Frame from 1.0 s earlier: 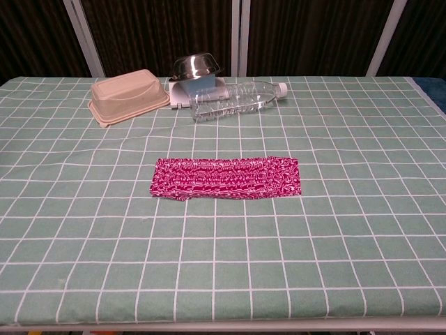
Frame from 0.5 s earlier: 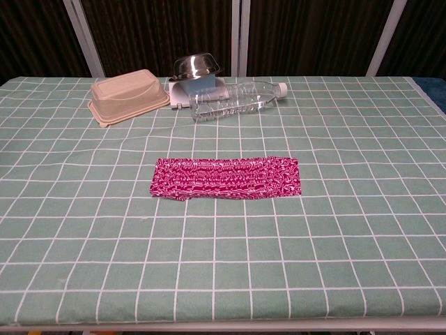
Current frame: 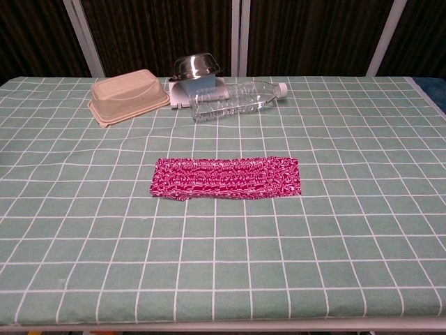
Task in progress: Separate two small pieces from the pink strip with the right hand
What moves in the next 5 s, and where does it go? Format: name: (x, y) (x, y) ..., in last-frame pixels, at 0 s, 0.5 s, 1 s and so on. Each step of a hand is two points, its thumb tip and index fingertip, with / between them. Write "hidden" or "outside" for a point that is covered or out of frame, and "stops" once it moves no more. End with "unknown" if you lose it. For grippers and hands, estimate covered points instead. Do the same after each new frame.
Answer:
pink patterned card: (285, 177) (285, 177) (285, 177) (285, 177) (286, 176) (297, 174) (315, 172) (328, 172) stops
right robot hand: outside (445, 122)/(409, 85) (389, 183)/(330, 137) (345, 204)/(291, 166) (329, 204)/(277, 171) (344, 204)/(291, 169) (369, 207)/(316, 169) (396, 207)/(342, 170) (382, 204)/(328, 166) (397, 202)/(342, 165) (392, 201)/(338, 163)

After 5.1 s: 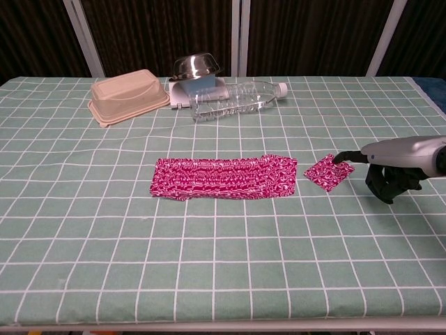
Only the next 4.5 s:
pink patterned card: (329, 172) (334, 170) (357, 167) stops
pink patterned card: (282, 177) (282, 177) (282, 177) (282, 177) (282, 177) (292, 180) (319, 192) (341, 216) stops
right robot hand: (387, 200)/(334, 162) (387, 207)/(333, 170) (408, 202)/(355, 167) (361, 195)/(310, 159) (334, 200)/(285, 167) (348, 209)/(294, 173) (383, 225)/(321, 186) (415, 249)/(342, 207) (423, 204)/(350, 156) outside

